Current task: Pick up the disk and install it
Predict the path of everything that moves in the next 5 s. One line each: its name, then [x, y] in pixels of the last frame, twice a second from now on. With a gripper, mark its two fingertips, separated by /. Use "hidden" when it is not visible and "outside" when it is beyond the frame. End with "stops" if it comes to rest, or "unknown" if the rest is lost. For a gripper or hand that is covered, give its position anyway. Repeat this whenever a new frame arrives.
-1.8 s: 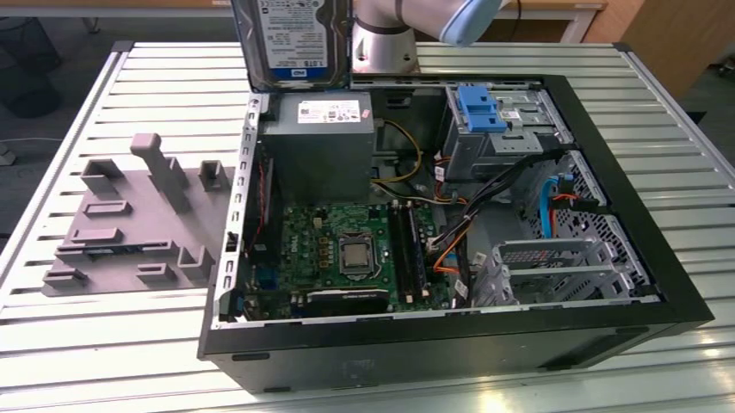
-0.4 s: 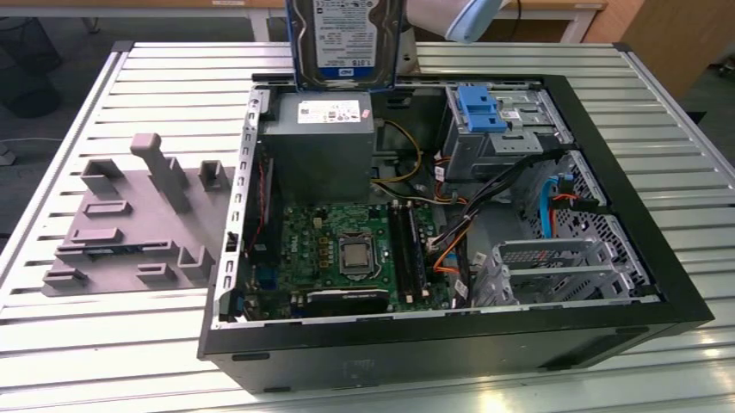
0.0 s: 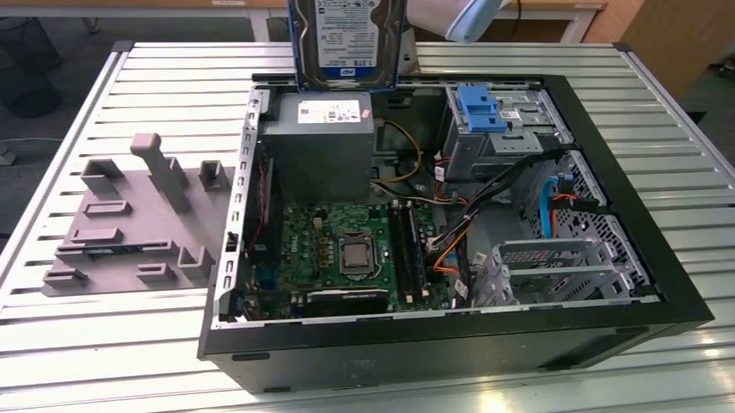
hard disk in blue caddy: [347, 21] [347, 23] [348, 28] [349, 32] [353, 33] [361, 34] [371, 34] [381, 35] [387, 37] stops
gripper: outside outside outside outside/[311, 4] outside/[315, 4] outside/[329, 4] outside/[346, 4] outside/[354, 5] outside/[353, 8] stops

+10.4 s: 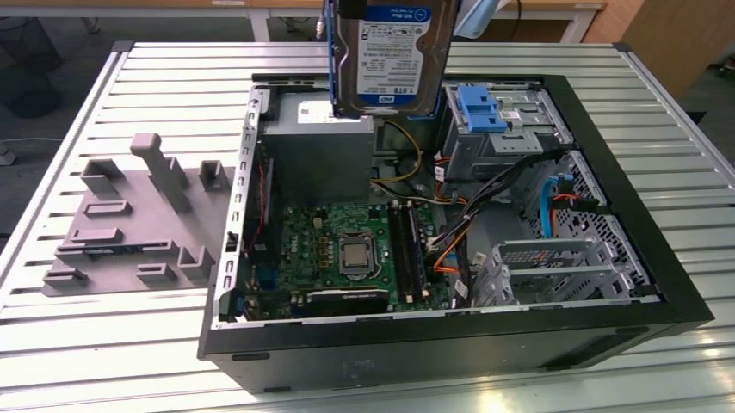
hard disk in blue caddy: [390, 48] [390, 49] [390, 50] [391, 52] [391, 53] [392, 55] [393, 57] [394, 62] stops
gripper: [354, 3]/[355, 18] [354, 3]/[355, 19] [354, 4]/[355, 19] [355, 5]/[355, 21] [355, 6]/[356, 22] [355, 6]/[356, 22] [355, 10]/[356, 27] [357, 17]/[357, 35] stops

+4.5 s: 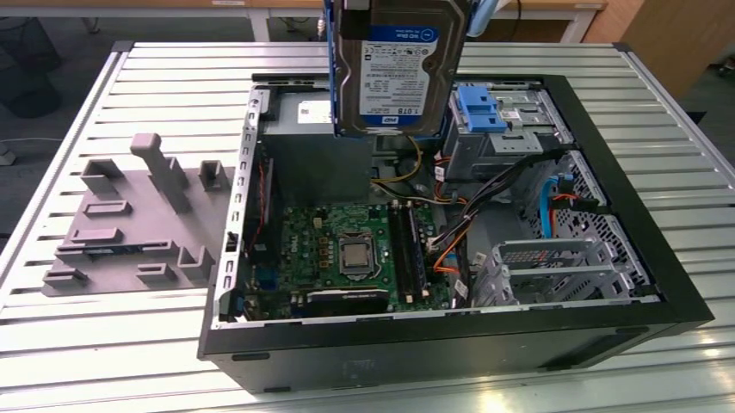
hard disk in blue caddy: [395, 67] [396, 67] [397, 68] [400, 72] [403, 76] [406, 80] [413, 84] [430, 86] [441, 91] [447, 105] [456, 118]
gripper: [357, 21]/[358, 39] [357, 21]/[358, 39] [357, 21]/[358, 39] [357, 22]/[358, 39] [358, 31]/[359, 49] [360, 39]/[361, 58] [371, 39]/[373, 59] [393, 39]/[397, 59] [399, 46]/[403, 66] [403, 60]/[407, 82] [411, 73]/[416, 97]

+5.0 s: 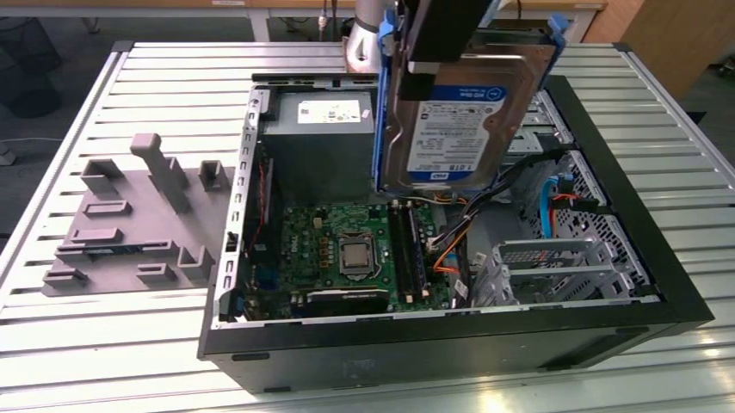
hard disk in blue caddy: [456, 118] [472, 126] [483, 133] [489, 140] [494, 146] [501, 153] [510, 159] [520, 166] [531, 172] [538, 174] [545, 176]
gripper: [411, 73]/[416, 97] [429, 81]/[434, 105] [442, 91]/[448, 115] [449, 103]/[456, 129] [450, 108]/[458, 134] [456, 109]/[464, 135] [467, 116]/[476, 143] [473, 130]/[481, 157] [490, 133]/[499, 160] [503, 136]/[513, 163] [504, 137]/[514, 164]

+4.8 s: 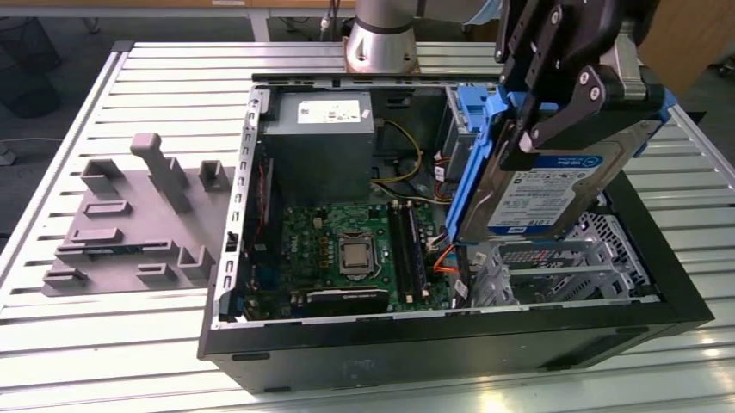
hard disk in blue caddy: [543, 176] [549, 178] [554, 180] [560, 182] [565, 185] [569, 186] [572, 187] [576, 188] [580, 190] [587, 191] [590, 193]
gripper: [503, 136]/[513, 163] [513, 140]/[524, 167] [526, 143]/[537, 170] [526, 143]/[537, 170] [528, 148]/[540, 176] [534, 152]/[546, 180] [540, 153]/[553, 181] [540, 153]/[553, 181] [545, 154]/[557, 181] [554, 155]/[567, 182] [557, 158]/[571, 186]

